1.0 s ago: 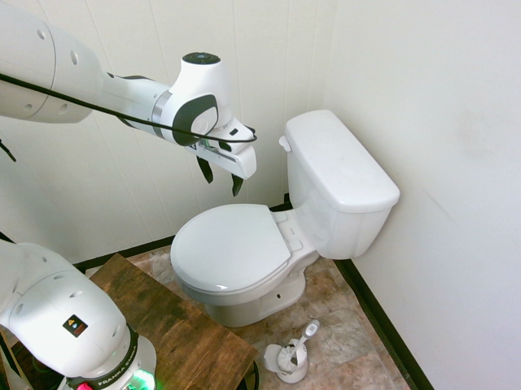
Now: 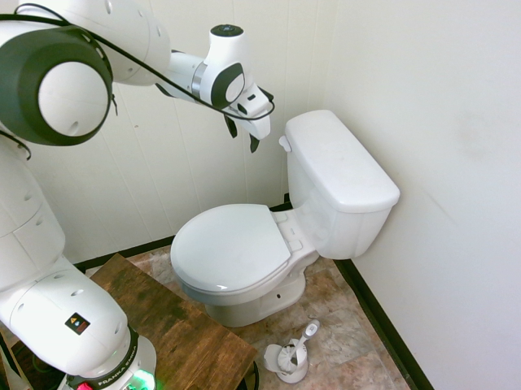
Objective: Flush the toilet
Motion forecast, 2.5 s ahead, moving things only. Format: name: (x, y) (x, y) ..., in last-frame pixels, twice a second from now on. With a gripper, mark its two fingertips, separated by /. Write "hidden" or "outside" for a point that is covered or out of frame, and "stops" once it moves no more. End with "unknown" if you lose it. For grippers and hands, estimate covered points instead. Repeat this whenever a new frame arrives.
robot gripper: (234, 137)/(252, 153) (257, 130)/(271, 144) (271, 129)/(280, 140) (279, 133)/(284, 138) (282, 137)/(284, 138) (282, 143)/(285, 145)

